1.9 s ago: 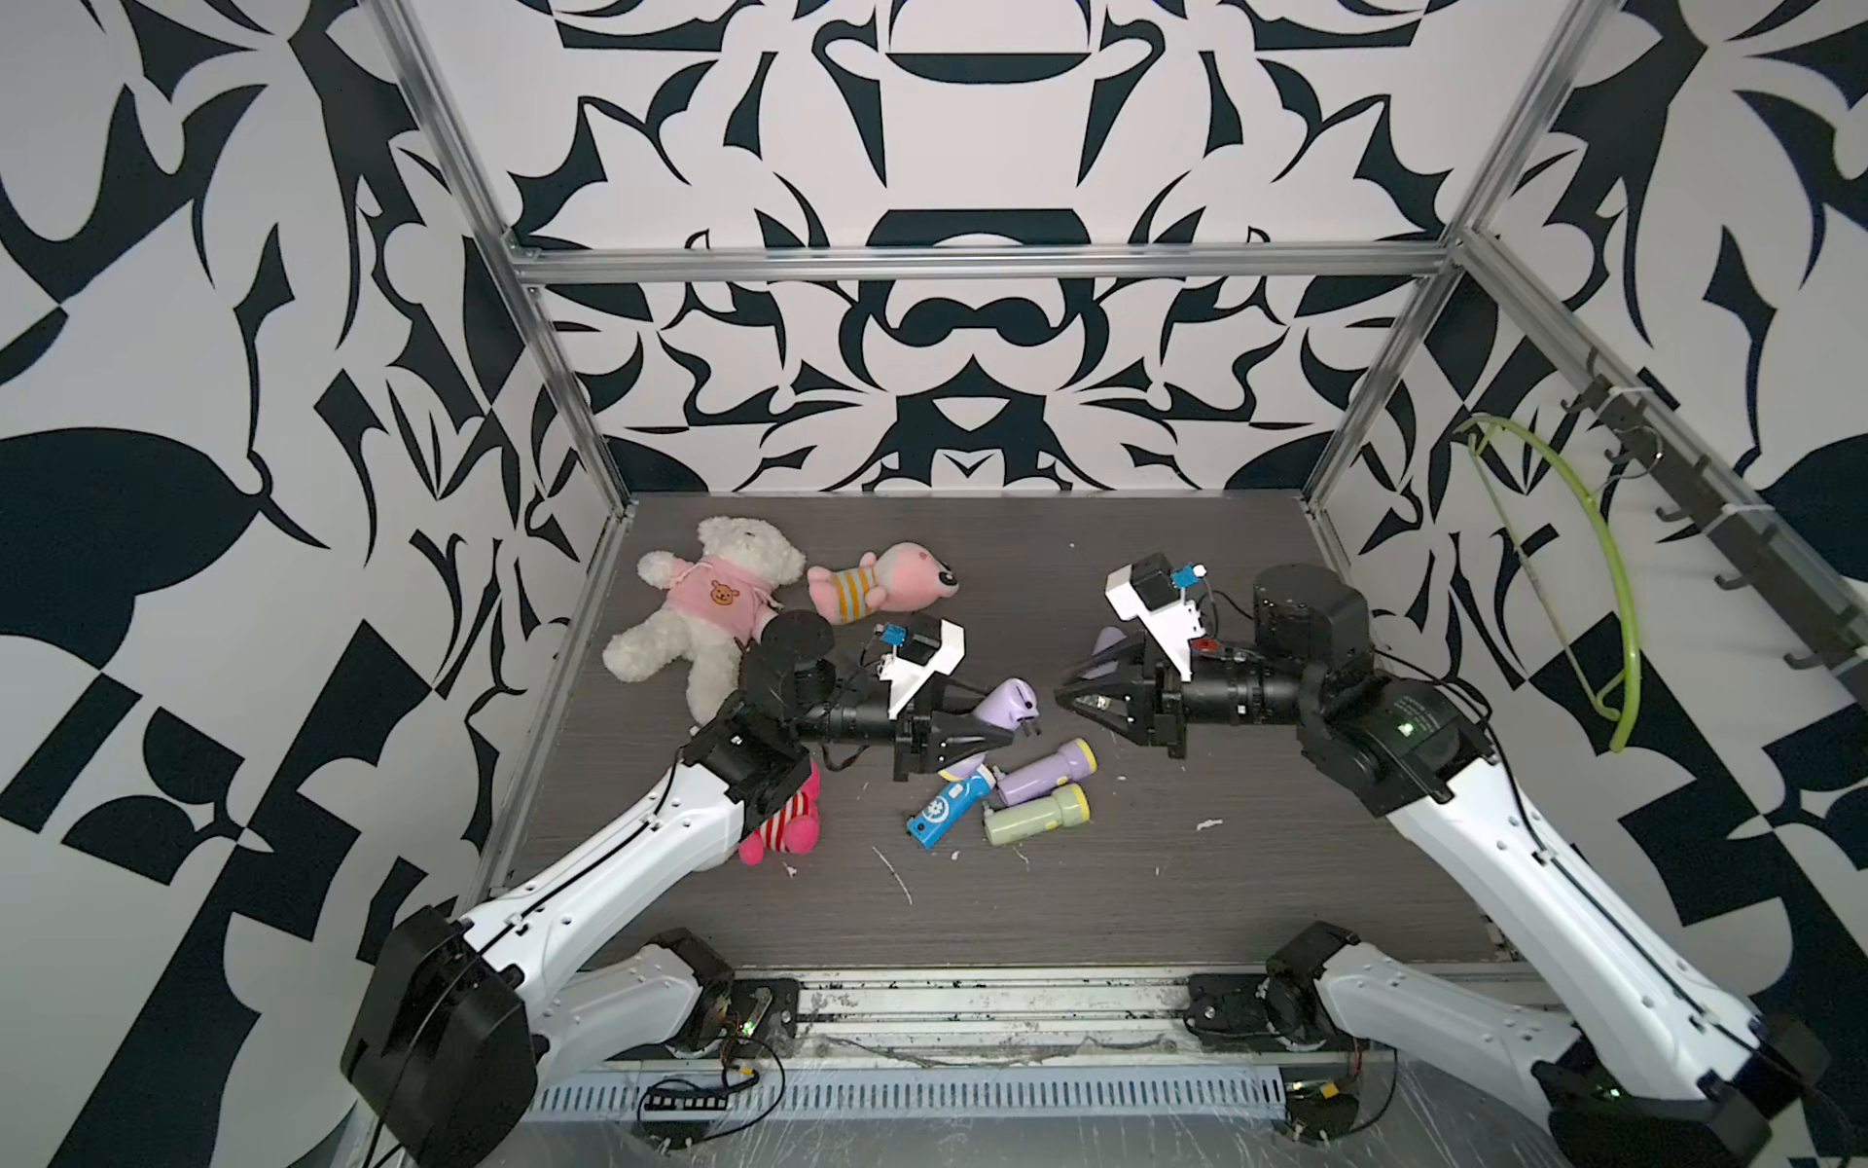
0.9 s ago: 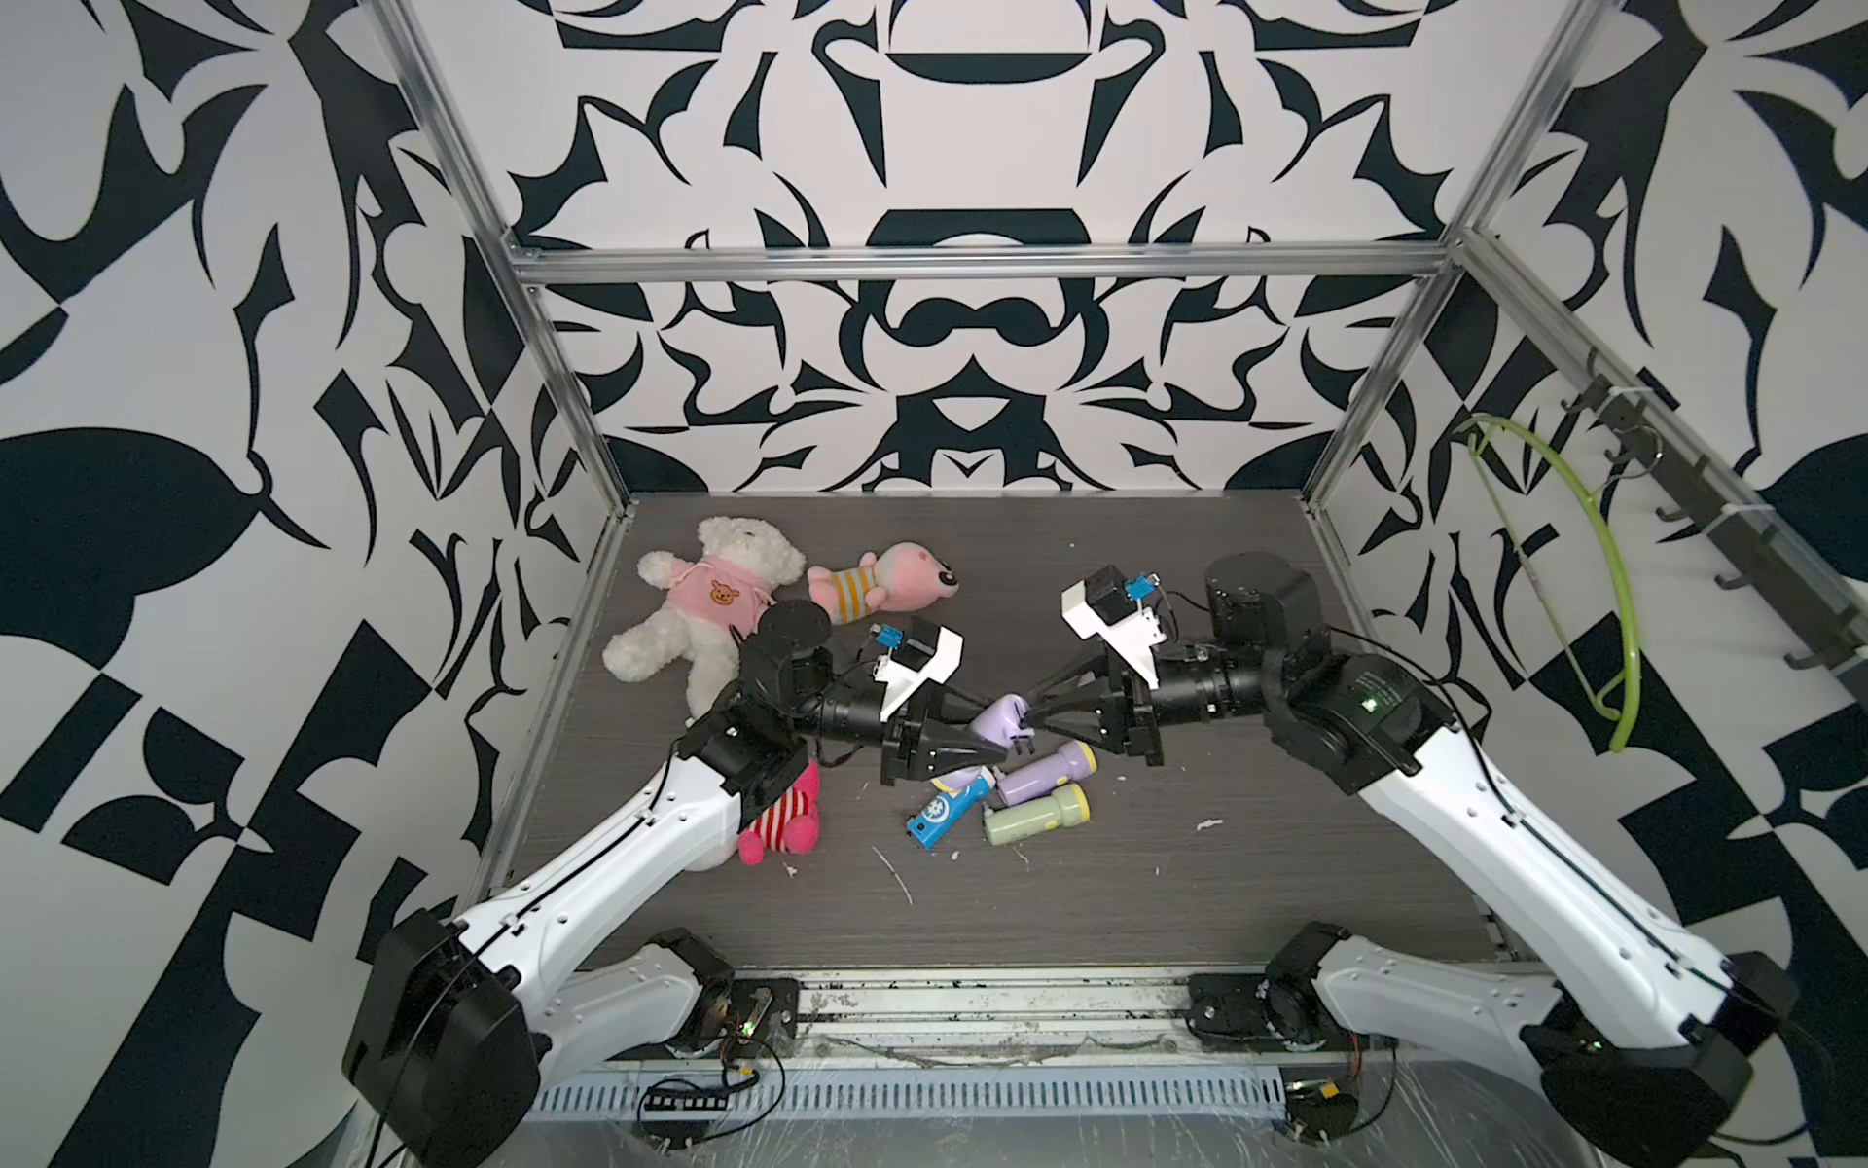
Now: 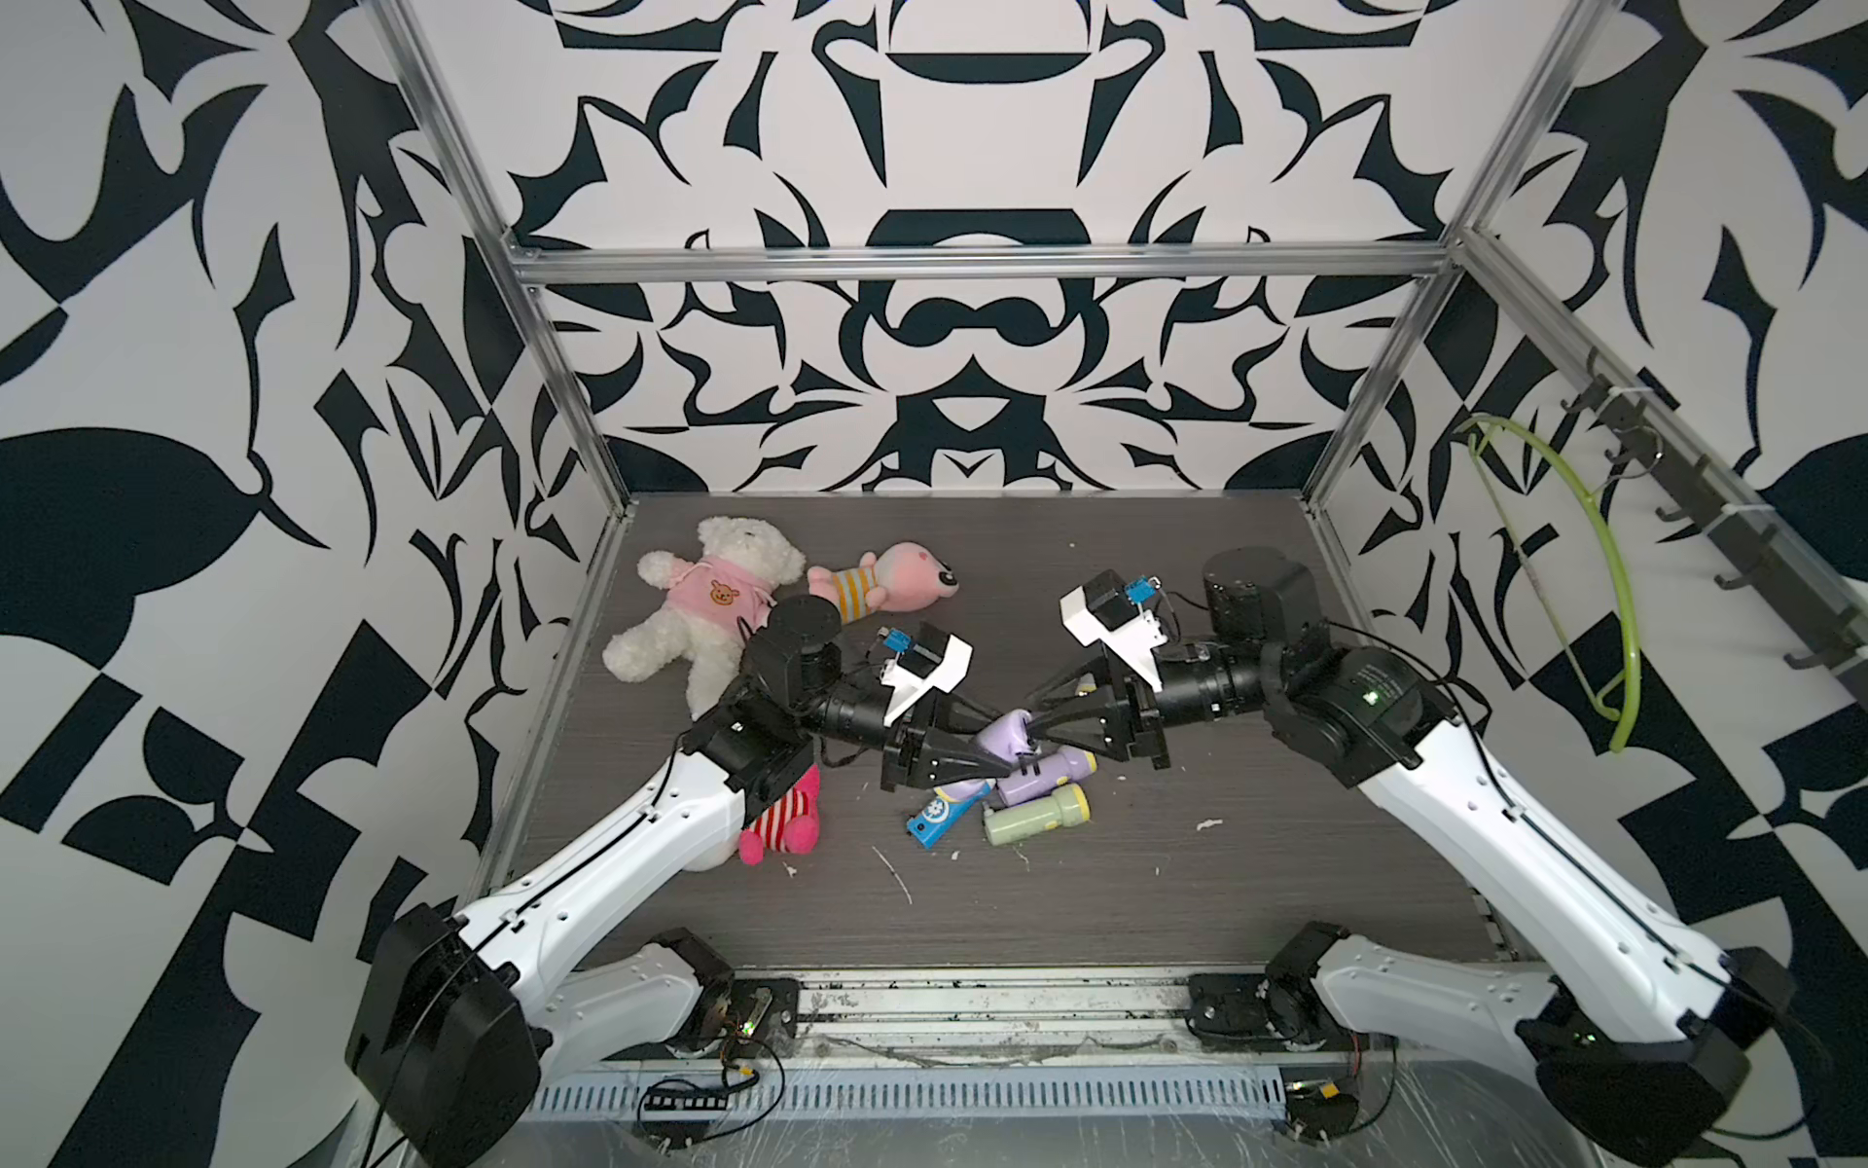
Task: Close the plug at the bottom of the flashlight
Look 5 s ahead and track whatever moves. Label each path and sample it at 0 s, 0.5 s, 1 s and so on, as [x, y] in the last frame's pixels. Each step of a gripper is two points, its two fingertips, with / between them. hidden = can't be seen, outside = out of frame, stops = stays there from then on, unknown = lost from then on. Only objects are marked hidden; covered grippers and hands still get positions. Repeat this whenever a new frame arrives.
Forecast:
robot's right gripper: [1029, 732]/[1027, 708] [1034, 743]/[1030, 718] [1034, 746]/[1028, 719] [1025, 734]/[1023, 723] [1014, 725]/[1014, 725] [1035, 705]/[1035, 705] [1079, 657]/[1080, 657] [1055, 717]/[1059, 697] [1035, 722]/[1036, 699] [1024, 713]/[1025, 691] [1019, 705]/[1020, 695]

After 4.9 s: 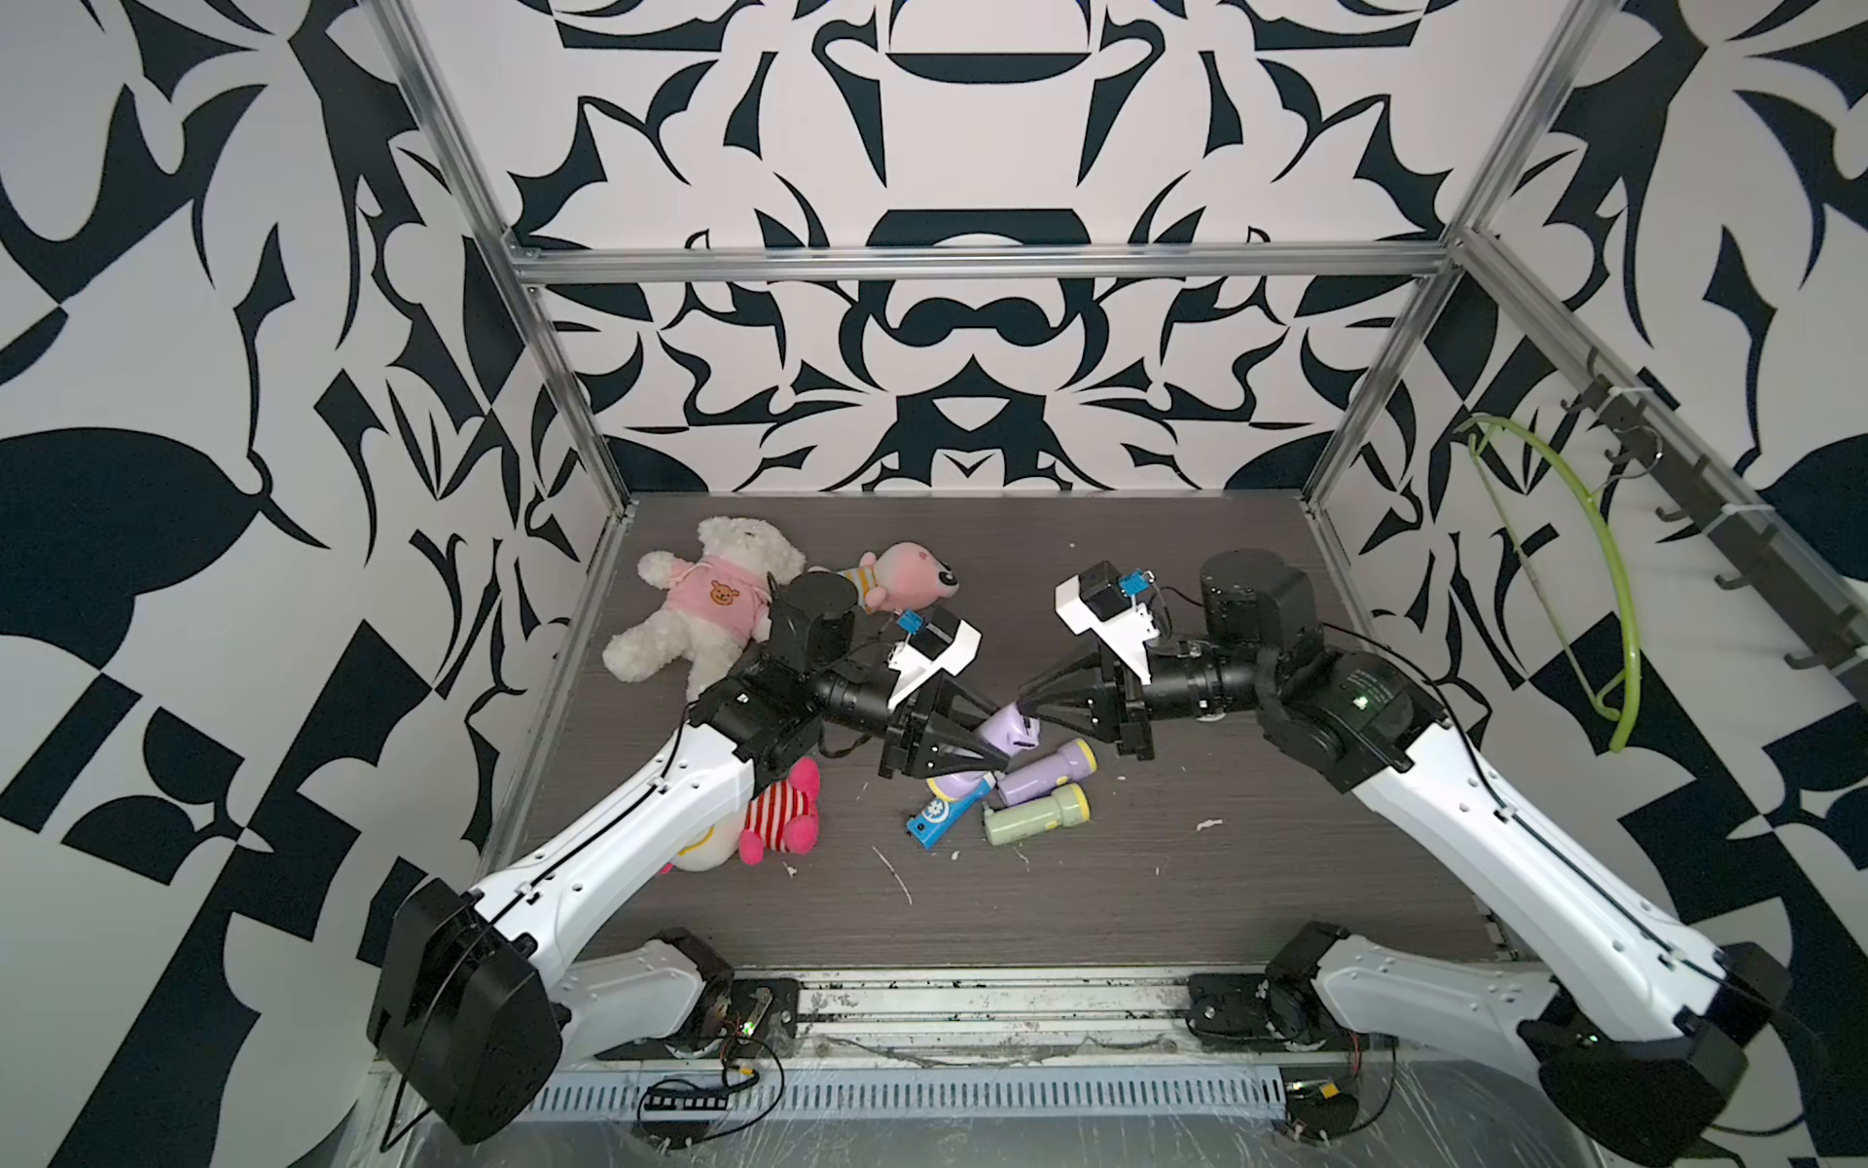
purple flashlight: [981, 750] [989, 748] [1014, 710] [1039, 673] [1055, 652] [1054, 653] [1046, 650] [1039, 647] [1038, 647] [1053, 650] [1062, 651]
robot's left gripper: [1018, 730]/[1011, 759] [1021, 723]/[1015, 753] [1012, 607]/[1032, 615] [1022, 626]/[1045, 625] [1047, 633]/[1070, 633] [1054, 638]/[1077, 637] [1050, 640]/[1081, 639] [1019, 629]/[1051, 631] [932, 686]/[959, 686] [937, 798]/[955, 799] [939, 852]/[952, 852]
robot's right gripper: [1019, 707]/[1020, 697] [1038, 666]/[1041, 654] [1145, 629]/[1165, 619] [1175, 663]/[1206, 654] [1175, 671]/[1206, 663] [1178, 671]/[1212, 662] [1185, 669]/[1222, 661] [1181, 673]/[1220, 664] [1111, 692]/[1136, 683] [1010, 701]/[1010, 701] [964, 720]/[964, 720]

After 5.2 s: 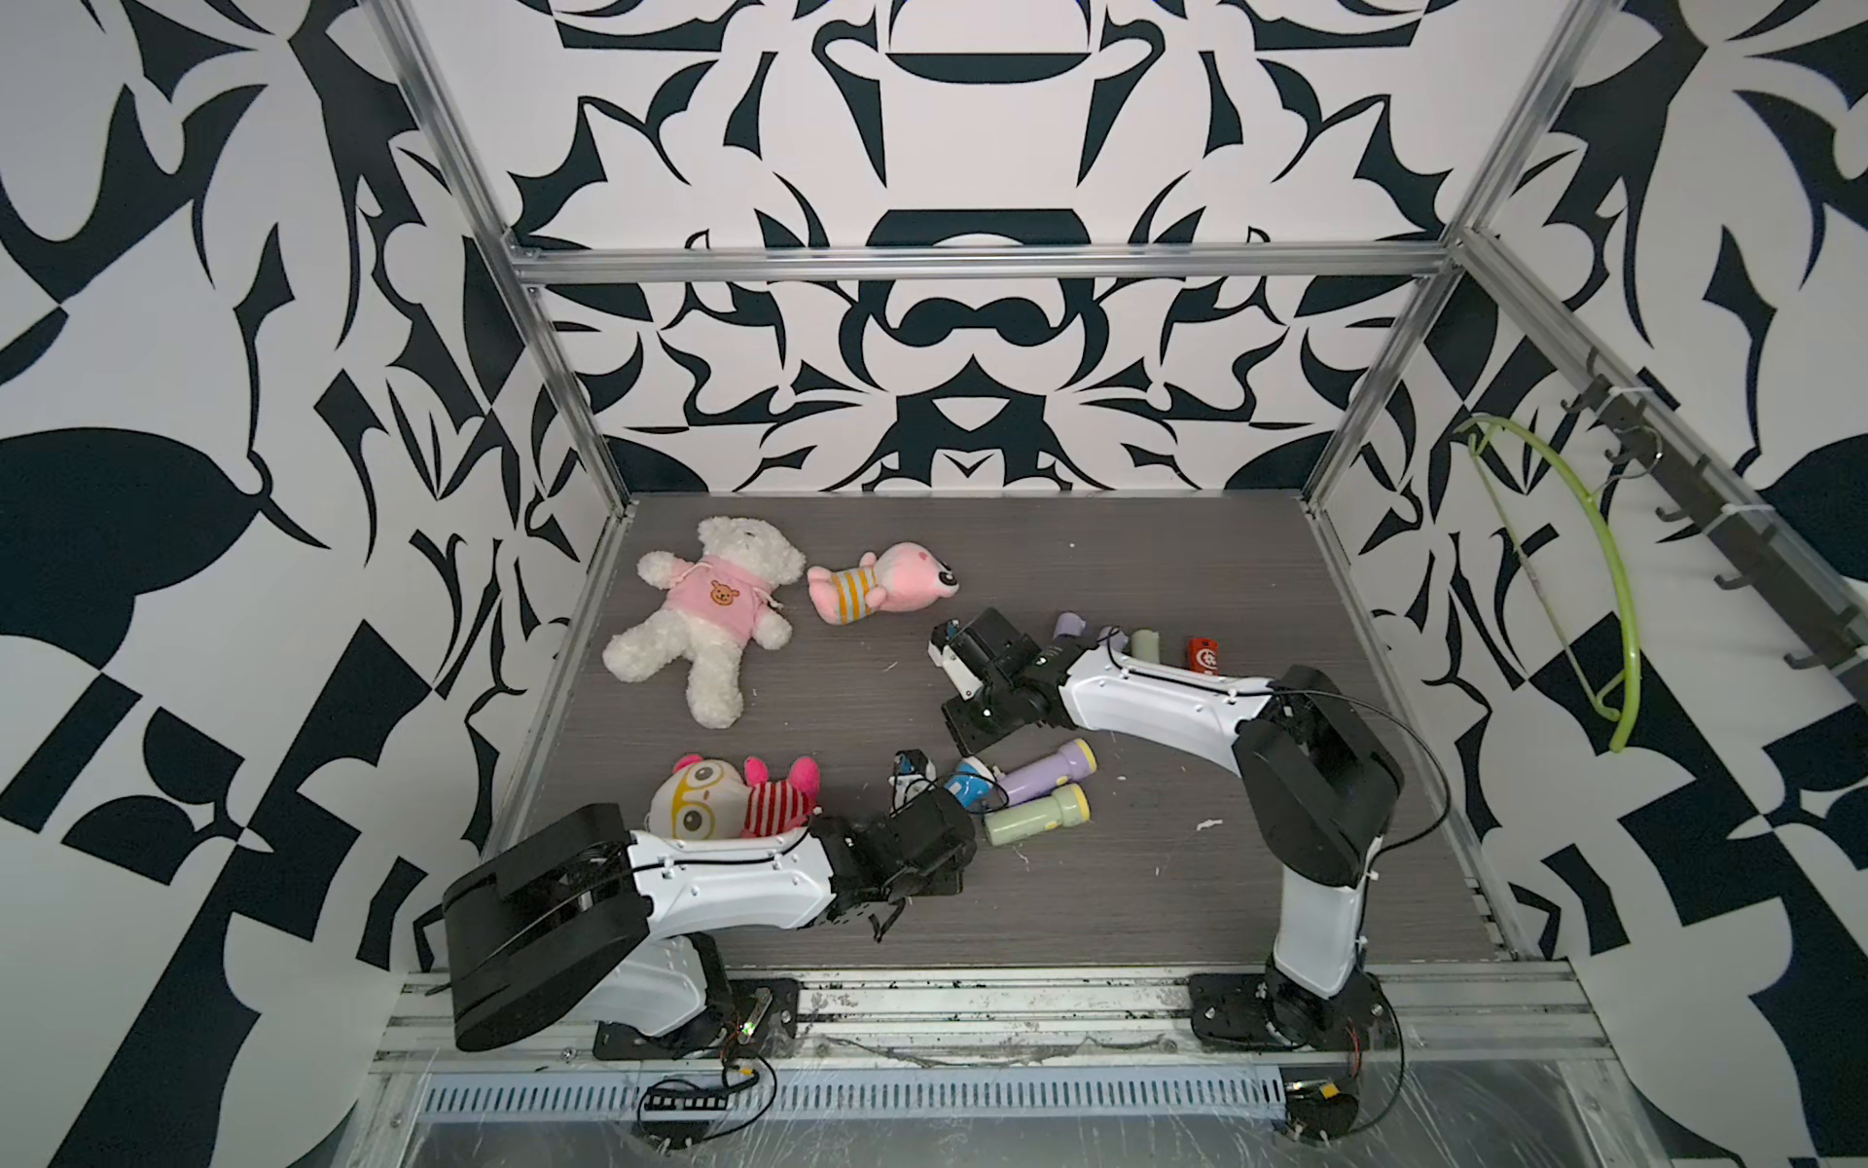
blue flashlight: [949, 803] [950, 788] [951, 774] [961, 763] [973, 756] [975, 757] [975, 759] [975, 759] [973, 752] [954, 742] [927, 766]
robot's left gripper: [942, 852]/[954, 851] [914, 806]/[925, 803] [878, 769]/[890, 765] [916, 751]/[928, 747] [951, 711]/[963, 707] [948, 717]/[981, 713] [953, 749]/[988, 751] [964, 745]/[995, 749] [967, 741]/[990, 747] [953, 714]/[975, 730] [927, 737]/[944, 765]
robot's right gripper: [959, 728]/[959, 728] [954, 733]/[954, 733] [947, 745]/[947, 745] [979, 755]/[979, 755] [991, 773]/[991, 773] [1026, 705]/[1026, 704] [1067, 700]/[1079, 696] [1076, 700]/[1091, 696] [1083, 698]/[1098, 695] [1065, 677]/[1078, 671] [1019, 676]/[1025, 667]

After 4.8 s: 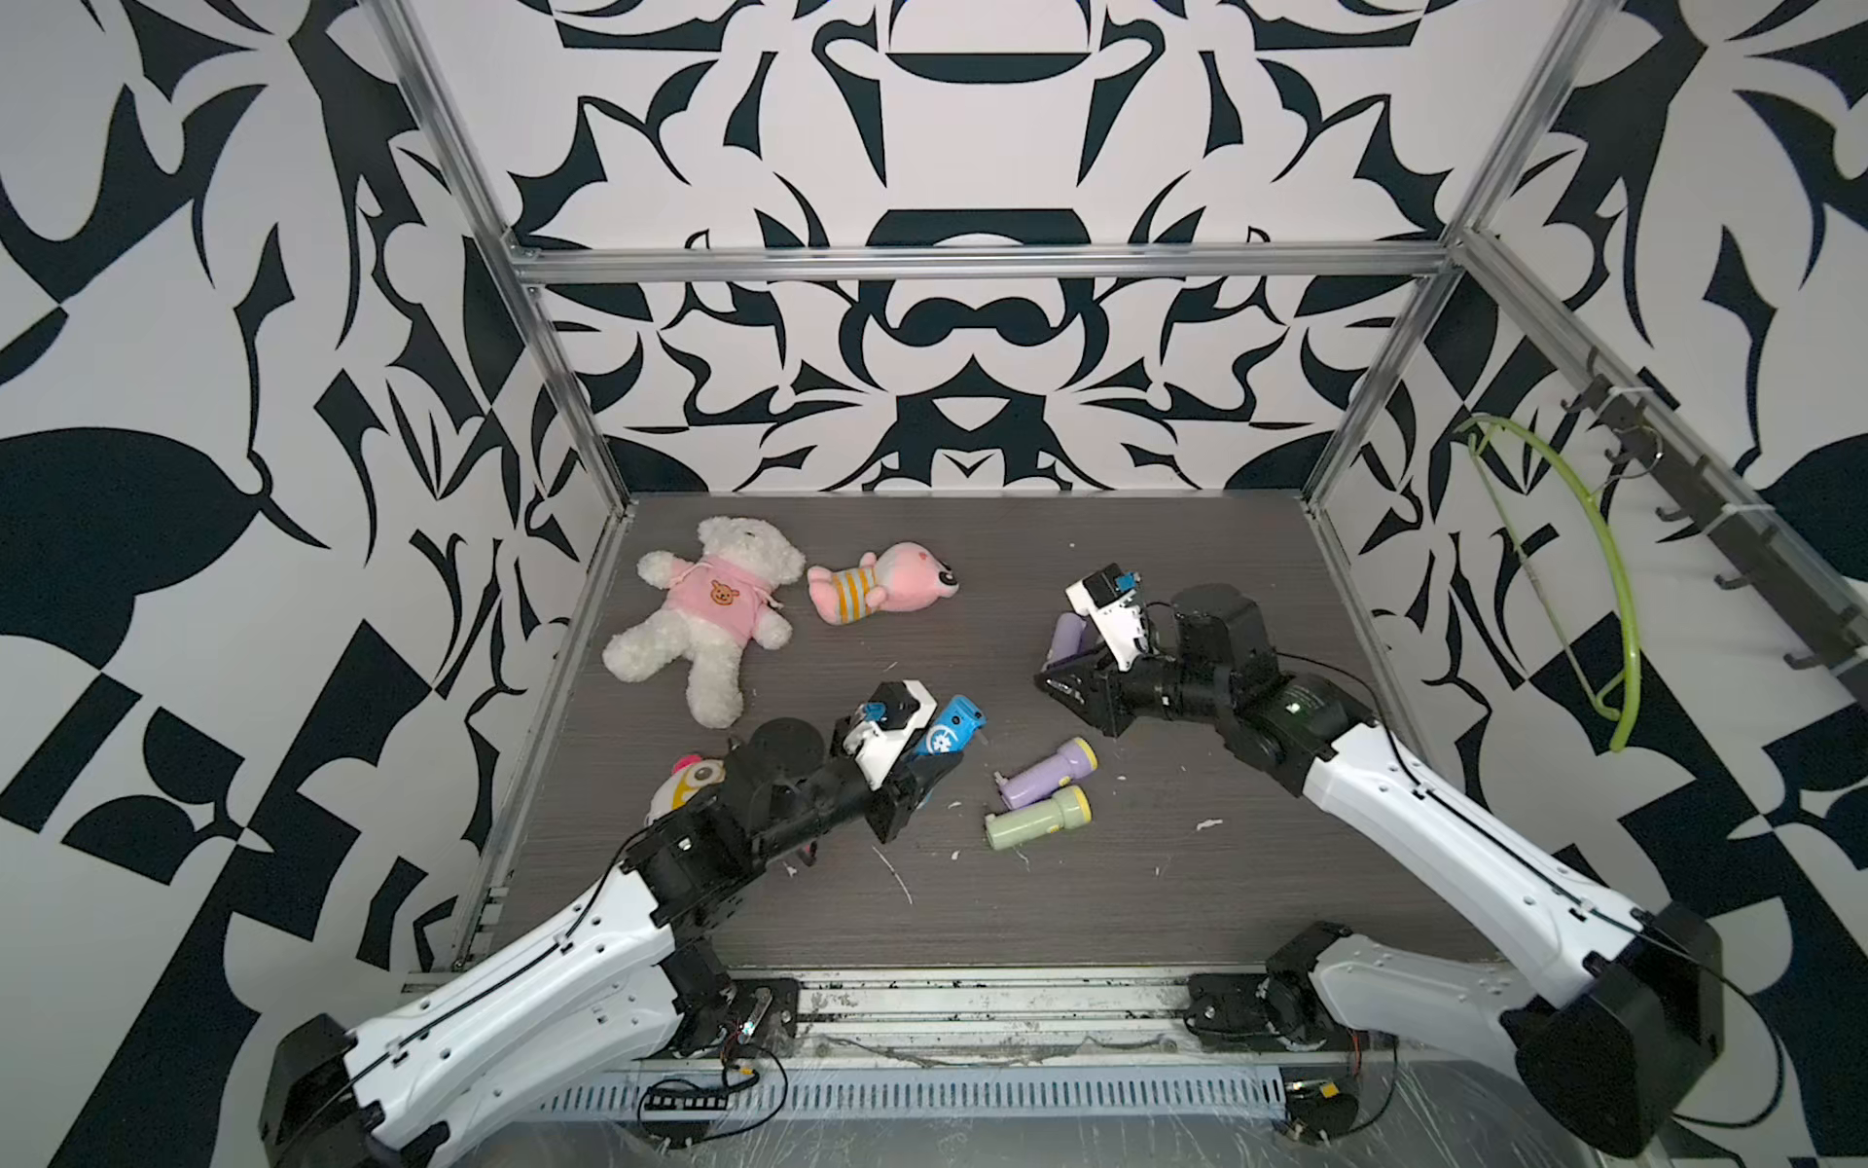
blue flashlight: [931, 759] [922, 777] [919, 793] [922, 802] stops
robot's left gripper: [941, 727]/[960, 751] [923, 749]/[939, 779] [930, 765]/[944, 797] [934, 776]/[947, 810] stops
robot's right gripper: [1038, 681]/[1047, 673] [996, 695]/[996, 676] [976, 757]/[971, 728] [965, 768]/[959, 740] [965, 773]/[959, 746] [976, 787]/[969, 759] [971, 783]/[963, 756] [965, 779]/[958, 756] [951, 769]/[946, 755] [932, 756]/[932, 756] [920, 721]/[920, 721]

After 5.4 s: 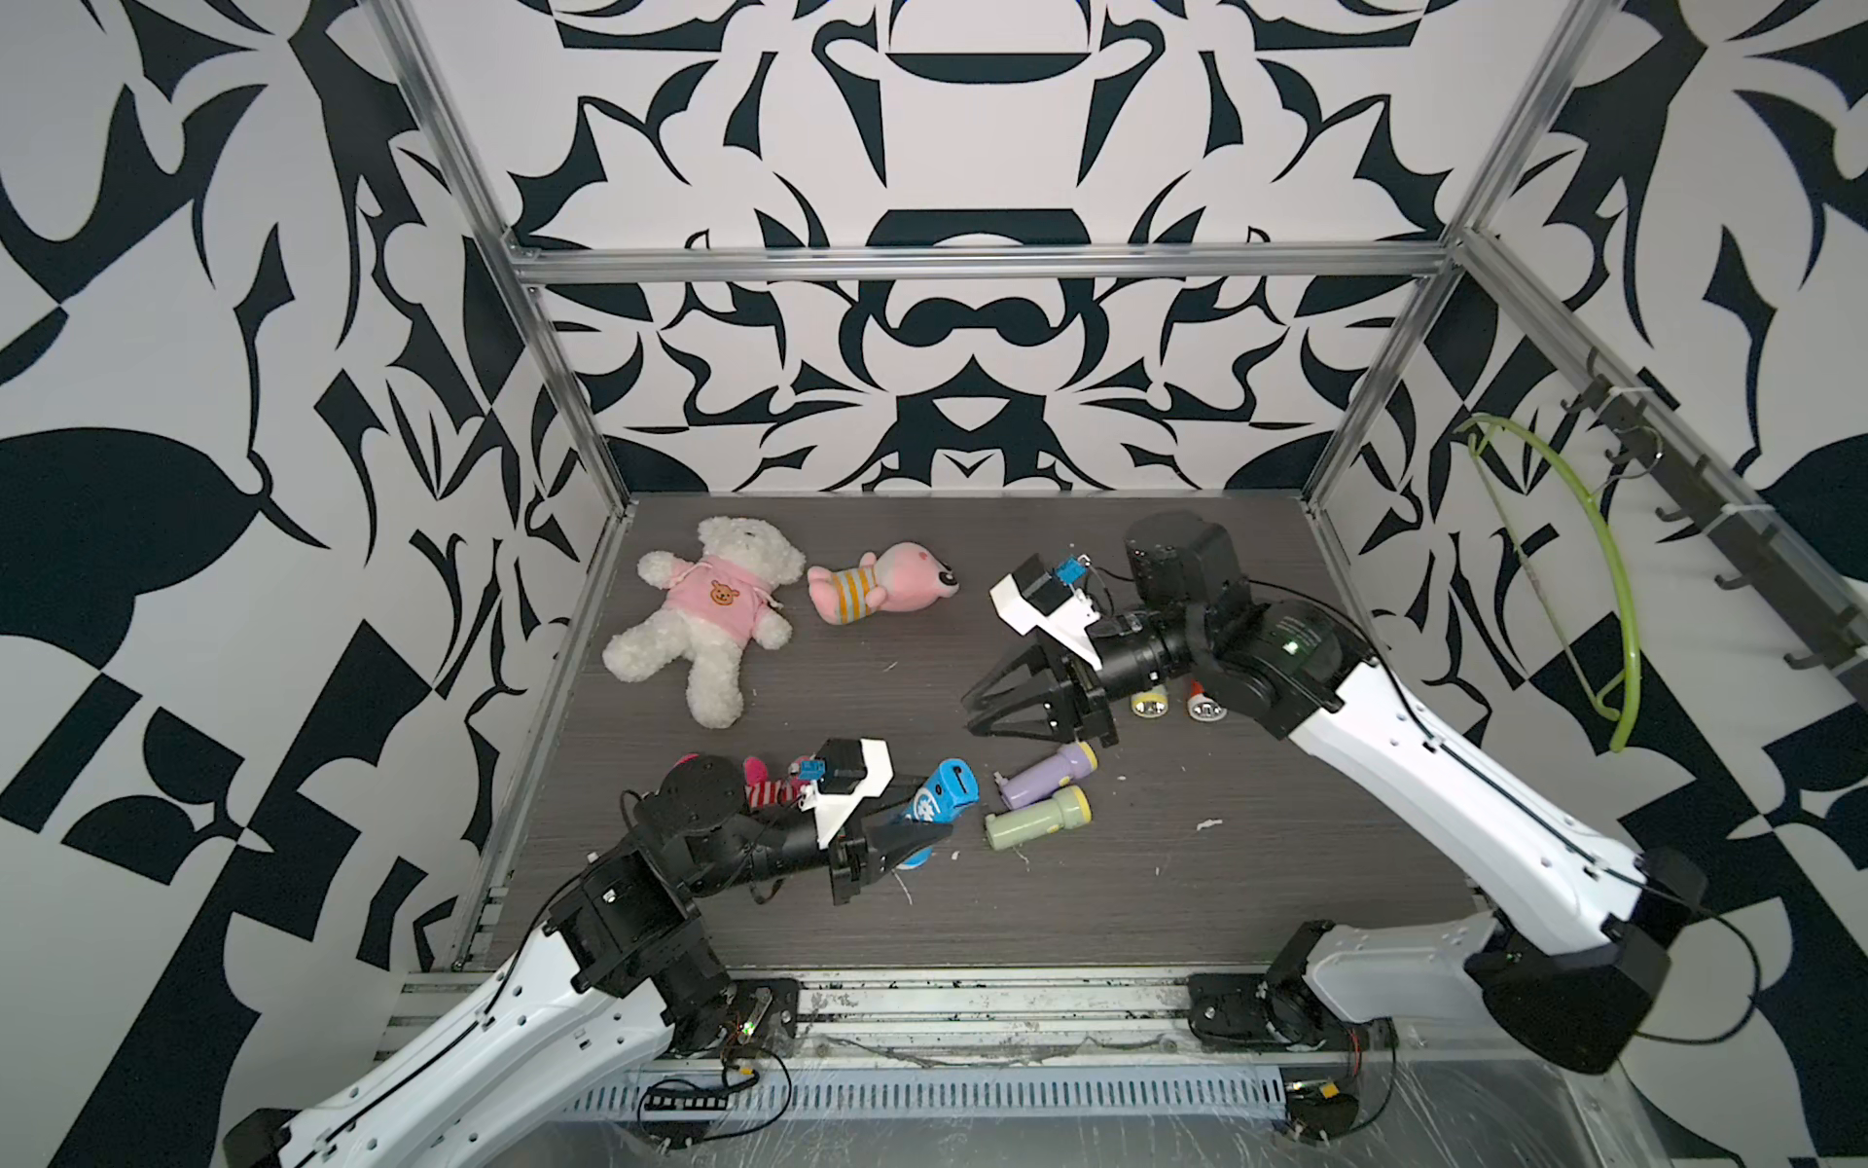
blue flashlight: [931, 812] [931, 806] [932, 811] [934, 817] [941, 802] [945, 706] [992, 658] [1030, 639] stops
robot's left gripper: [942, 786]/[952, 820] [942, 779]/[952, 814] [943, 782]/[953, 817] [945, 789]/[955, 824] [950, 783]/[959, 818] [946, 676]/[969, 691] [984, 647]/[1008, 655] [1022, 628]/[1044, 634] [1022, 624]/[1043, 628] [1014, 628]/[1035, 631] [1007, 629]/[1037, 631]
robot's right gripper: [973, 726]/[966, 706] [981, 767]/[971, 742] [970, 774]/[958, 748] [951, 764]/[948, 758] [930, 732]/[928, 727] [1067, 624]/[1072, 620] [1153, 675]/[1167, 670] [1197, 710]/[1212, 706] [1209, 717]/[1225, 713] stops

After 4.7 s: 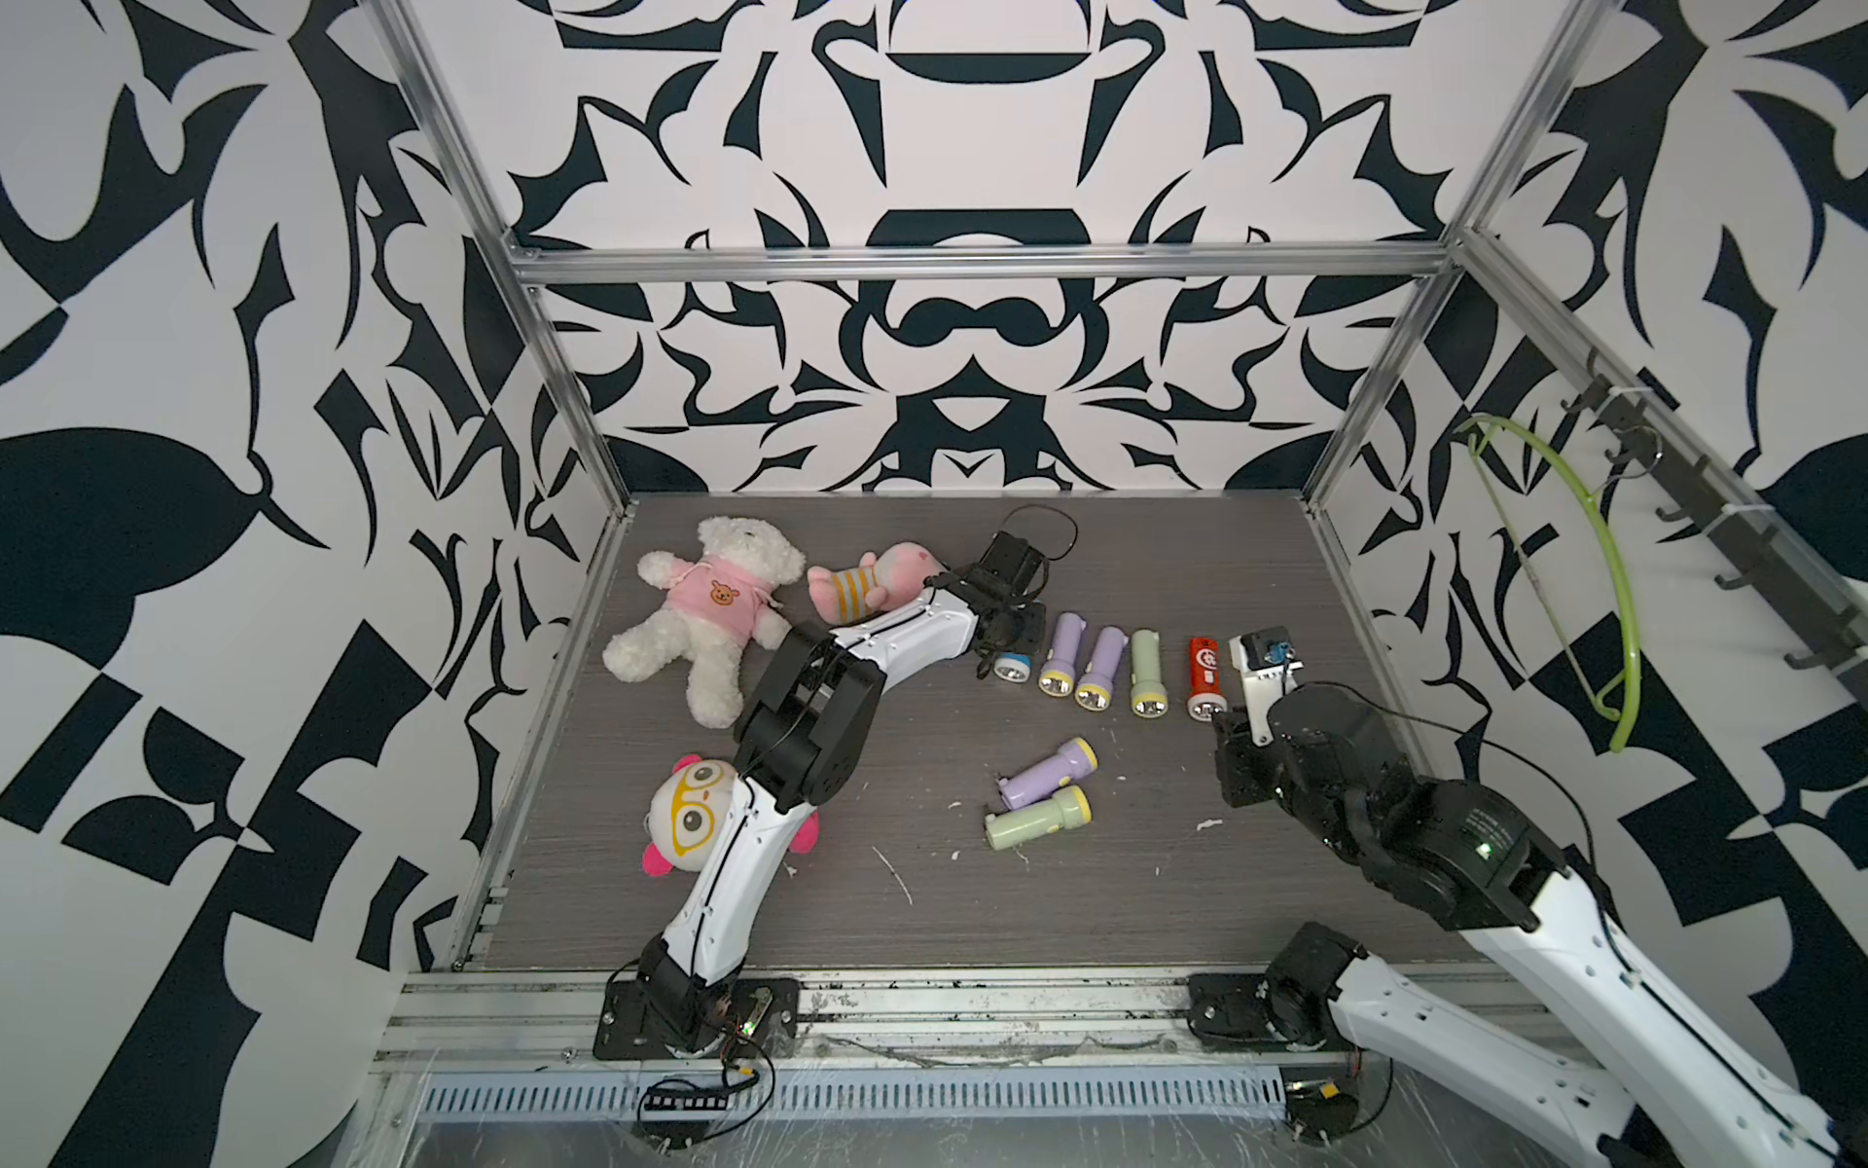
pale green flashlight: [1036, 818] [1036, 818] [1036, 818] [1036, 818] [1003, 826] [949, 841] [905, 853] [905, 853] [912, 839] [930, 813] [934, 803]
robot's left gripper: [1012, 631]/[1034, 633] [1006, 629]/[1035, 630] [983, 635]/[1014, 637] [955, 696]/[963, 697] [943, 762]/[955, 764] [874, 760]/[902, 762] [886, 830]/[890, 830] [888, 877]/[890, 877] [882, 887]/[887, 887] [893, 813]/[903, 813] [880, 766]/[906, 766]
robot's right gripper: [1207, 717]/[1224, 713] [1203, 721]/[1226, 716] [1174, 739]/[1195, 733] [1129, 783]/[1129, 783] [1071, 829]/[1071, 829] [969, 856]/[969, 856] [984, 771]/[984, 771] [937, 773]/[937, 773] [926, 783]/[926, 783] [964, 812]/[964, 812] [971, 797]/[971, 797]

